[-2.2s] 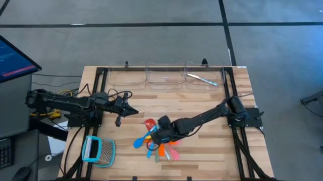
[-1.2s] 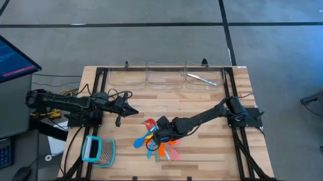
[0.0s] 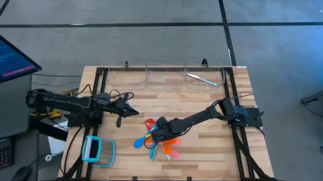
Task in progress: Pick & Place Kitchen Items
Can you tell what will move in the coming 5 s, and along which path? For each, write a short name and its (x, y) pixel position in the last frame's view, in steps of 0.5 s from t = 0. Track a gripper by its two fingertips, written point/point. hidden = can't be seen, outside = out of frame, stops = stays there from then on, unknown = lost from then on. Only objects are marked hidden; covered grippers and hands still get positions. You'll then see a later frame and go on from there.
orange silicone spatula: (166, 141) (166, 141) (170, 139) stops
robot's right gripper: (162, 132)/(164, 130) (162, 132)/(165, 130) (164, 130)/(165, 130) (166, 130)/(166, 130) (163, 130)/(164, 129) (167, 139)/(168, 137) (171, 149)/(172, 148) (174, 150)/(174, 150) (181, 152)/(181, 152) (183, 152)/(183, 152) (185, 132)/(185, 132)

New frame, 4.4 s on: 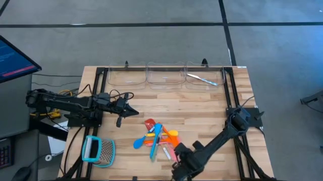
robot's right gripper: (185, 154)/(185, 154) (184, 135)/(184, 135) (195, 126)/(195, 126) (193, 135)/(193, 135) (186, 145)/(186, 145) (184, 146)/(184, 146) (186, 147)/(187, 147) (181, 146)/(185, 148) (178, 146)/(181, 147) (177, 142)/(179, 143) (178, 141)/(178, 141)

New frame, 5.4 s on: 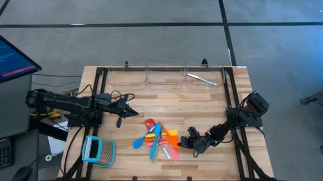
orange silicone spatula: (170, 136) (169, 139) (175, 121) (174, 102) (173, 83) (173, 72) (167, 74) (162, 76) (159, 76) stops
robot's left gripper: (139, 114)/(138, 115) (139, 114)/(138, 115) (139, 114)/(138, 115) (139, 114)/(138, 115) (139, 114)/(139, 114) (139, 114)/(139, 114) (140, 101)/(140, 101) (142, 84)/(142, 89) (150, 79)/(150, 84) (155, 75)/(154, 80) (151, 72)/(150, 77)
robot's right gripper: (177, 144)/(177, 144) (176, 146)/(176, 146) (182, 130)/(182, 130) (182, 112)/(182, 112) (182, 93)/(182, 93) (183, 81)/(183, 81) (180, 86)/(180, 86) (175, 84)/(175, 84) stops

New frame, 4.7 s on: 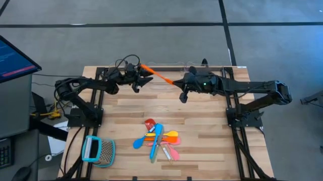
orange silicone spatula: (158, 75) (158, 75) (158, 76) (157, 79) (157, 81) (158, 81) (158, 80) (160, 76) (164, 71) (164, 67) (167, 68)
robot's left gripper: (154, 74)/(153, 78) (150, 73)/(149, 78) (151, 71)/(150, 77) (151, 71)/(150, 77) (151, 72)/(150, 76) (150, 74)/(150, 74) (150, 74)/(150, 74) (152, 72)/(152, 72) (159, 66)/(159, 66) (158, 58)/(158, 59) (161, 61)/(161, 61)
robot's right gripper: (173, 82)/(173, 82) (173, 83)/(173, 83) (173, 84)/(173, 84) (172, 86)/(172, 86) (173, 87)/(173, 87) (173, 87)/(173, 87) (173, 87)/(173, 86) (177, 86)/(178, 83) (182, 91)/(182, 91) (179, 102)/(179, 102) (180, 114)/(180, 114)

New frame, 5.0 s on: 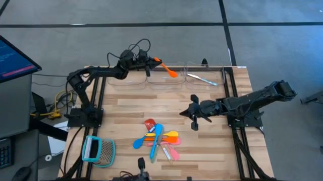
orange silicone spatula: (167, 68) (167, 70) (169, 74) (168, 74) (166, 76) (166, 81) stops
robot's left gripper: (161, 61)/(161, 61) (162, 63)/(162, 63) (164, 67)/(164, 67) (164, 67)/(165, 68) (163, 62)/(165, 66) (159, 58)/(161, 62) (150, 67)/(150, 68) (143, 80)/(143, 80) (143, 93)/(143, 93) stops

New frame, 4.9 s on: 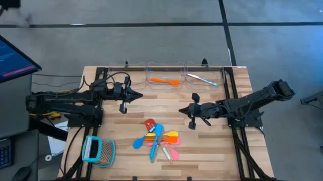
robot's left gripper: (143, 96)/(143, 96) (143, 95)/(143, 95) (143, 96)/(143, 96) (142, 112)/(142, 112) (136, 118)/(136, 118) (134, 124)/(134, 124) stops
robot's right gripper: (179, 110)/(179, 110) (179, 110)/(179, 110) (179, 109)/(179, 109) (176, 113)/(176, 113) (166, 124)/(166, 124) (162, 139)/(162, 139) (159, 141)/(159, 141) (160, 140)/(159, 138) (161, 139)/(159, 136) (161, 140)/(159, 137) (163, 138)/(161, 135)

